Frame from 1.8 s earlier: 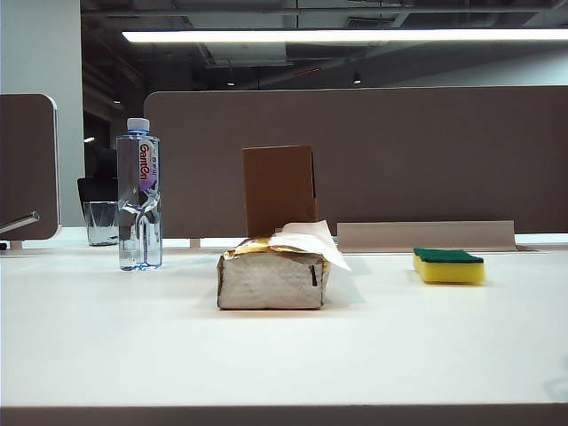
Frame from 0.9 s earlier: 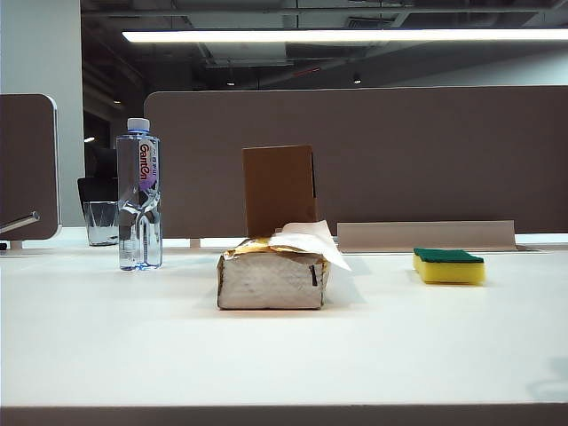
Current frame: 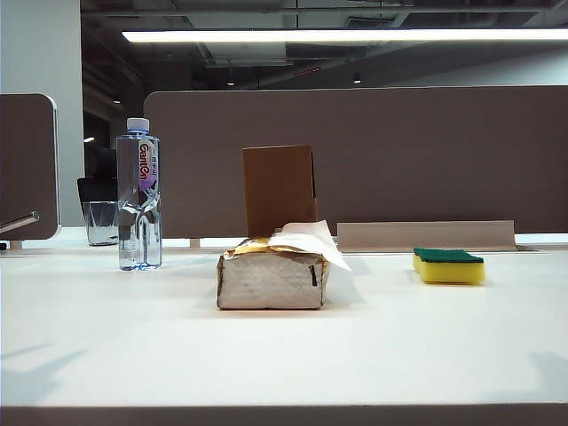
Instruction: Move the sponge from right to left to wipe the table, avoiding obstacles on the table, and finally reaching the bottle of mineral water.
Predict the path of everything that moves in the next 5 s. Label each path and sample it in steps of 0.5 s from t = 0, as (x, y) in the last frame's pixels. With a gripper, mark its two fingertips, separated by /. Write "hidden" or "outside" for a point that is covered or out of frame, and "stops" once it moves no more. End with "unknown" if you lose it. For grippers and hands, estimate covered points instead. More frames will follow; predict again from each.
yellow and green sponge: (448, 265) (448, 265) (448, 265) (448, 265) (448, 265) (448, 265) (448, 265) (449, 265) (450, 265) (453, 264) (464, 269)
robot's right gripper: outside outside outside (493, 49)/(550, 91) (467, 128)/(519, 164) (444, 184)/(490, 215) (437, 221)/(482, 249) (422, 250)/(468, 276) (449, 271)/(456, 275) (452, 274)/(454, 275) (465, 283)/(467, 284)

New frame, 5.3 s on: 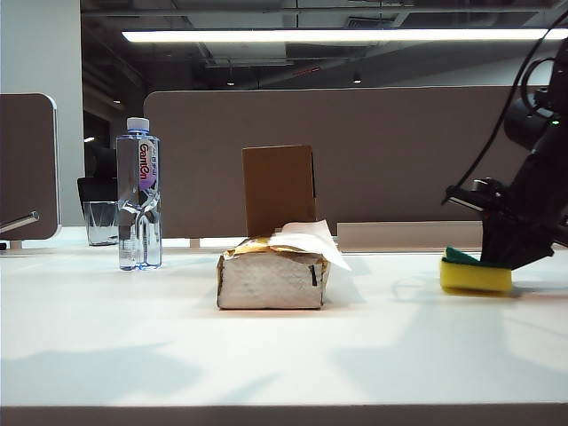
yellow and green sponge: (475, 272) (506, 286) (548, 302) (566, 312) (524, 319) (421, 323) (280, 322) (203, 325) (186, 330) (204, 317) (194, 321)
robot's right gripper: (476, 289)/(478, 289) (509, 307)/(511, 308) (562, 330)/(565, 331) outside (532, 343)/(535, 345) (429, 347)/(432, 349) (294, 348)/(297, 349) (232, 352)/(235, 353) (212, 335)/(246, 354) (253, 317)/(298, 340) (273, 279)/(322, 304)

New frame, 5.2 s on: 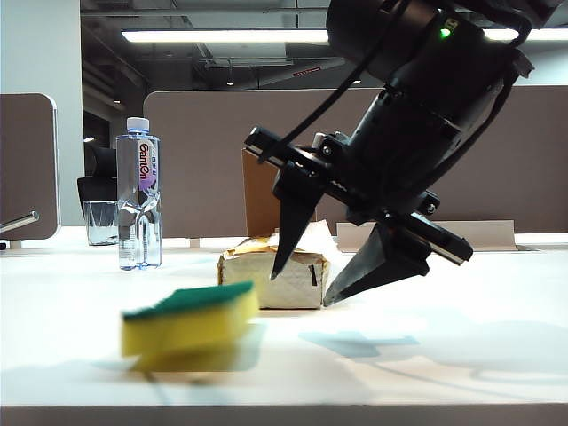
robot's left gripper: outside outside outside outside outside outside outside (11, 49)/outside (47, 203)/(93, 117) (112, 255)/(153, 184) (132, 295)/(178, 235)
robot's right gripper: (271, 278)/(321, 304) (294, 168)/(337, 193) (433, 58)/(474, 79) (547, 19)/outside outside outside outside outside outside stops

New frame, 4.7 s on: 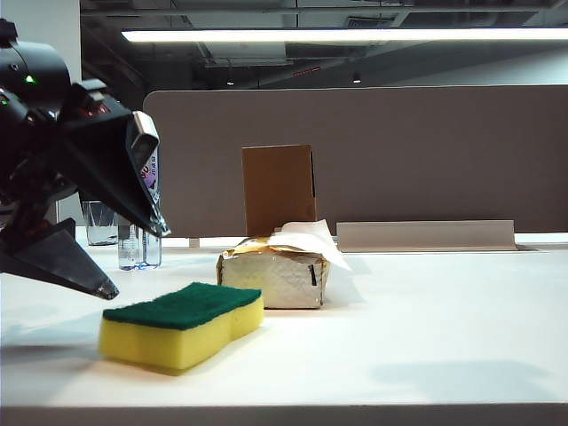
yellow and green sponge: (182, 325) (182, 325) (191, 327) (200, 327) (189, 328) (177, 321) (169, 320) (122, 319) (25, 316) (3, 316) (1, 312)
robot's left gripper: (121, 287)/(166, 222) (139, 300)/(186, 242) (167, 328)/(217, 273) (182, 332)/(221, 296) (177, 339)/(181, 336) (169, 331)/(172, 329) (154, 337)/(157, 336) (97, 350)/(100, 348) outside outside outside

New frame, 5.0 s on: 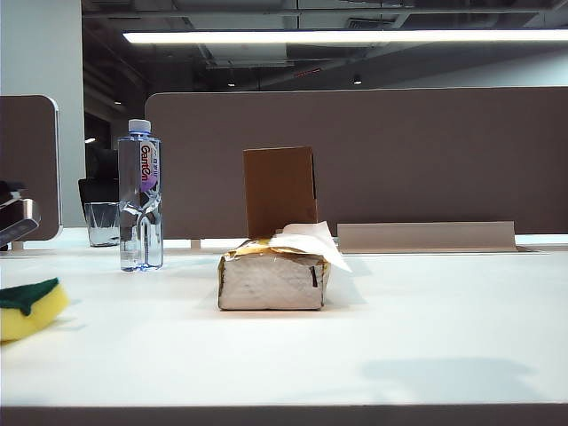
yellow and green sponge: (0, 312) (42, 289) (72, 275) (93, 270) (102, 270) (97, 271) stops
robot's left gripper: outside (22, 310)/(25, 309) (63, 290)/(65, 289) (87, 281)/(89, 280) (75, 280)/(110, 270) (64, 269)/(101, 259) (69, 243)/(105, 233) (61, 121)/(97, 112) outside outside outside

